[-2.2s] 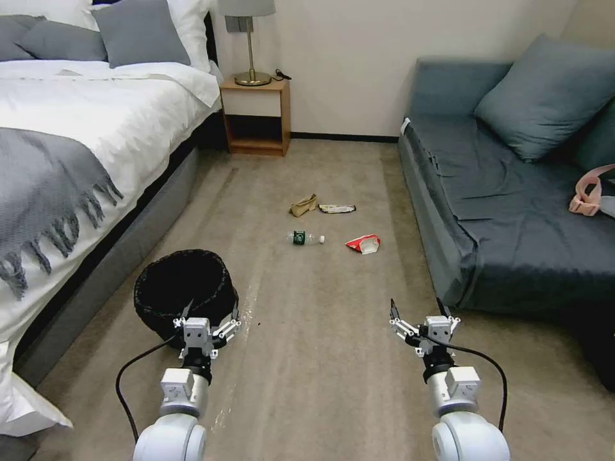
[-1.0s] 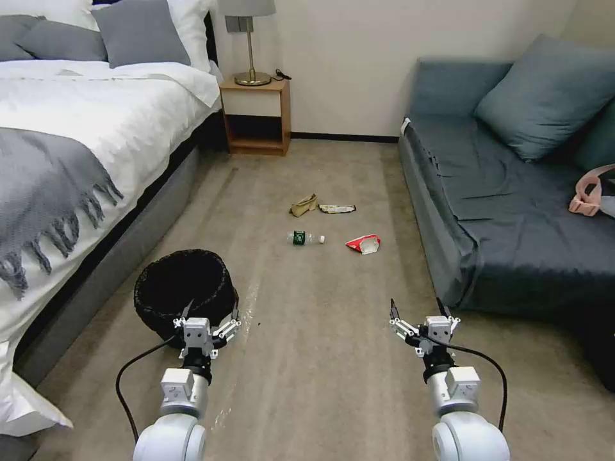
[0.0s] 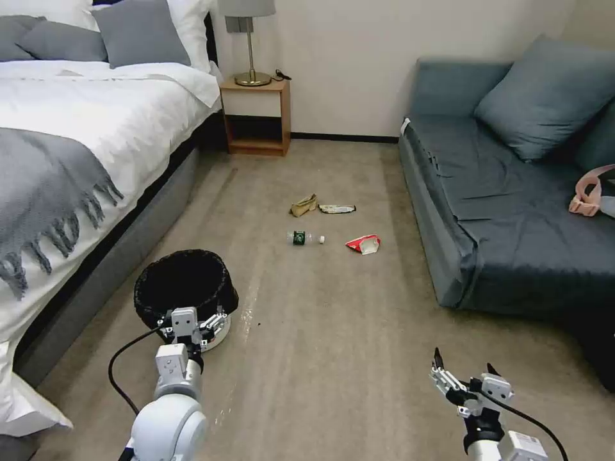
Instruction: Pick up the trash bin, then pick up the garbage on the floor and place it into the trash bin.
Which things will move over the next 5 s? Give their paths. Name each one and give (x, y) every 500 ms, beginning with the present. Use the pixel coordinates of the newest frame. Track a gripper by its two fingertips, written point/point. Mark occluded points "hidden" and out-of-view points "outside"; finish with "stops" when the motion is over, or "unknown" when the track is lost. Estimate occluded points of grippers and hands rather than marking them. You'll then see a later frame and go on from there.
robot's left gripper: (175, 309)/(219, 305) (148, 298)/(192, 292) (103, 272)/(152, 264) (95, 261)/(141, 253) (114, 270)/(153, 260) (122, 286)/(159, 276) (130, 296)/(166, 284) (138, 302)/(160, 293) (147, 300)/(151, 298) (148, 292)/(151, 291) (135, 280)/(136, 279)
robot's right gripper: (486, 368)/(436, 353) (482, 368)/(432, 354) (478, 370)/(429, 356) (469, 374)/(421, 361) (465, 375)/(418, 363) (466, 378)/(419, 367) (469, 379)/(421, 368) (462, 383)/(415, 372) (459, 384)/(412, 372) (457, 385)/(411, 374) (453, 385)/(407, 375)

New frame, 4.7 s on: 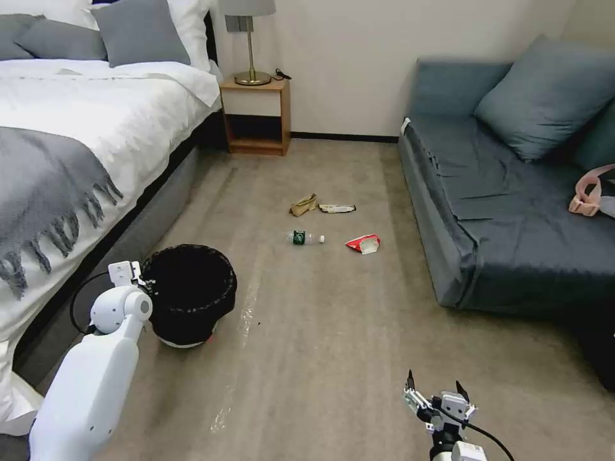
trash bin with black liner: (188, 295) (173, 290) (159, 279) (153, 288) (147, 297) (145, 301) (146, 298) stops
clear plastic bottle with green label: (306, 238) (306, 238) (306, 238) (306, 238) (306, 238) (306, 239) (306, 240) (306, 241) (306, 245) (306, 254) (306, 268)
red and white wrapper: (364, 244) (364, 244) (364, 244) (364, 244) (364, 244) (364, 245) (365, 246) (365, 248) (366, 252) (368, 261) (372, 275)
robot's left gripper: (143, 285)/(145, 285) (127, 275)/(128, 274) (108, 261)/(109, 261) (94, 262)/(96, 262) (97, 278)/(99, 278) (99, 280)/(101, 280) (104, 273)/(106, 273) (104, 275)/(106, 275) stops
robot's right gripper: (458, 386)/(411, 375) (444, 378)/(398, 370) (447, 382)/(402, 372) (440, 389)/(395, 380) (441, 377)/(396, 367) (455, 356)/(409, 343) (457, 353)/(411, 340) (458, 355)/(412, 342) (455, 356)/(410, 343) (455, 359)/(410, 346) (454, 363)/(409, 349)

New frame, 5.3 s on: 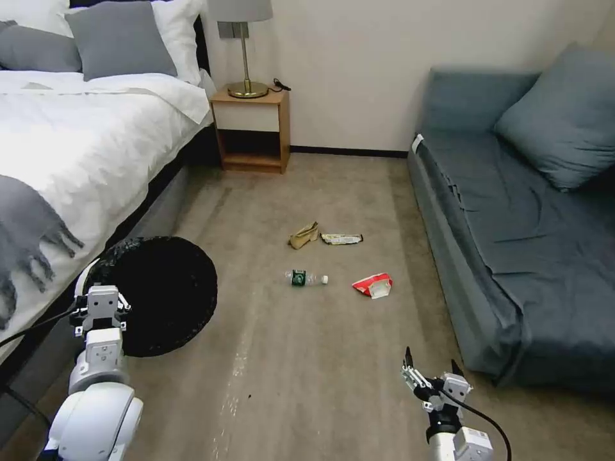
trash bin with black liner: (148, 296) (149, 297) (147, 297) (150, 295) (152, 297) (154, 299) (152, 299) (151, 298) (155, 300) (160, 305) (164, 309)
clear plastic bottle with green label: (306, 279) (306, 300) (304, 325) (304, 355) (304, 371) (305, 387) stops
red and white wrapper: (374, 285) (379, 306) (382, 333) (389, 364) (394, 380) (398, 396) stops
robot's left gripper: (103, 279)/(104, 279) (104, 280)/(106, 280) (104, 280)/(105, 280) (108, 279)/(109, 279) (110, 280)/(112, 280) (111, 282)/(113, 282) (111, 285)/(113, 285) (115, 280)/(116, 280) (113, 289)/(114, 289) (118, 295)/(119, 295) (124, 300)/(125, 300)
robot's right gripper: (453, 364)/(408, 351) (453, 366)/(409, 353) (452, 368)/(408, 355) (448, 367)/(405, 355) (444, 366)/(402, 354) (444, 368)/(401, 357) (433, 365)/(392, 359) (422, 341)/(383, 344) (389, 310)/(359, 326) (330, 329)/(307, 355) (310, 346)/(292, 377)

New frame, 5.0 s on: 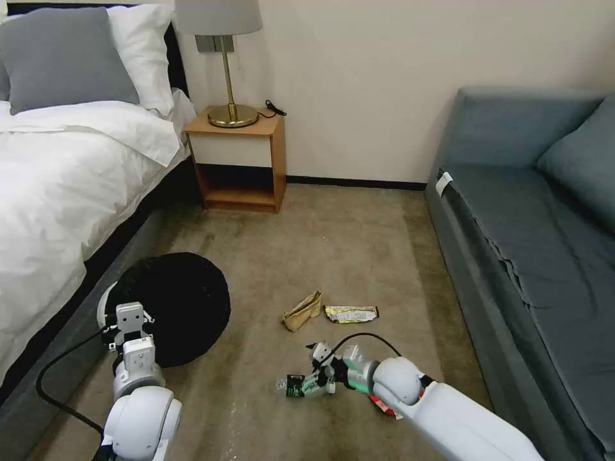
trash bin with black liner: (164, 309) (164, 310) (164, 310) (165, 310) (167, 311) (169, 312) (172, 315) (175, 318) (187, 316) (204, 311) (222, 306)
clear plastic bottle with green label: (305, 387) (305, 387) (305, 387) (305, 387) (309, 385) (315, 376) (327, 335) (339, 293) (317, 275) (273, 273) (229, 271)
robot's left gripper: (124, 300)/(125, 300) (124, 300)/(125, 300) (126, 299)/(127, 299) (124, 299)/(125, 299) (126, 300)/(127, 300) (130, 301)/(132, 301) (133, 304)/(134, 304) (136, 305)/(137, 305) (151, 306)/(153, 306) (166, 297)/(168, 297) (182, 299)/(183, 299)
robot's right gripper: (310, 346)/(292, 377) (295, 370)/(279, 405) (296, 369)/(283, 403) (302, 367)/(291, 400) (301, 379)/(295, 397) (308, 378)/(306, 385) (323, 349)/(321, 356) (335, 299)/(332, 304) (323, 237)/(319, 243) (233, 243)/(227, 249) (211, 270)/(204, 276)

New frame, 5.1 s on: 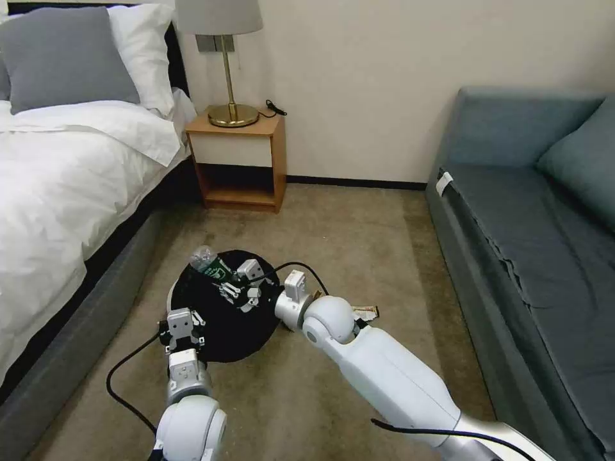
trash bin with black liner: (226, 305) (222, 305) (220, 303) (213, 304) (205, 305) (198, 305) (185, 303) (180, 303) (181, 303) (188, 307) (191, 311)
clear plastic bottle with green label: (220, 271) (228, 284) (225, 297) (220, 308) (218, 318) (215, 327) (204, 325) (199, 325) (199, 325) (206, 328) (209, 332)
robot's left gripper: (182, 299)/(183, 299) (178, 298)/(180, 297) (178, 299)/(179, 298) (171, 298)/(172, 298) (166, 300)/(167, 300) (151, 300)/(152, 299) (136, 298)/(138, 298) (131, 298)/(133, 298) (134, 296)/(135, 296) (144, 300)/(145, 299) (146, 303)/(147, 303)
robot's right gripper: (215, 273)/(208, 279) (228, 292)/(222, 298) (239, 293)/(223, 309) (248, 293)/(221, 320) (258, 283)/(230, 308) (308, 262)/(280, 282) (373, 280)/(346, 304) (395, 313)/(369, 340) (408, 342)/(386, 372) (423, 359)/(404, 389) (424, 375)/(408, 408)

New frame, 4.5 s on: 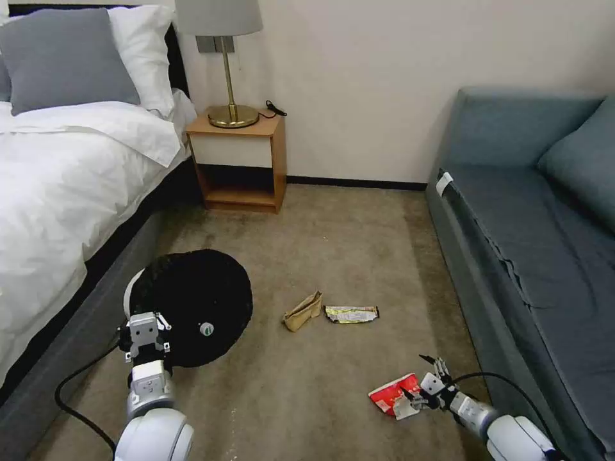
trash bin with black liner: (188, 307) (191, 311) (197, 312) (203, 313) (205, 315) (202, 316) (198, 317) (203, 317) (208, 317) (220, 318) (233, 320)
clear plastic bottle with green label: (206, 328) (209, 332) (215, 333) (221, 333) (223, 334) (220, 334) (216, 335) (221, 335) (225, 335) (237, 336) (248, 337)
red and white wrapper: (398, 396) (398, 396) (394, 391) (390, 386) (388, 381) (388, 376) (388, 371) (385, 323) (381, 276) (327, 283) (273, 290)
robot's left gripper: (144, 300)/(145, 299) (146, 303)/(147, 303) (172, 294)/(173, 294) (165, 302)/(167, 302) (163, 304)/(164, 304) (159, 305)/(160, 304) (155, 306)/(156, 306) (152, 306)/(153, 306) (162, 307)/(163, 306) (168, 306)/(169, 306) (186, 308)/(188, 308)
robot's right gripper: (423, 359)/(404, 389) (424, 375)/(408, 408) (427, 378)/(411, 410) (418, 375)/(404, 402) (409, 384)/(404, 393) (406, 390)/(406, 391) (407, 378)/(407, 378) (413, 332)/(413, 332) (401, 287)/(401, 288) (331, 278)/(330, 278) (281, 310)/(281, 310)

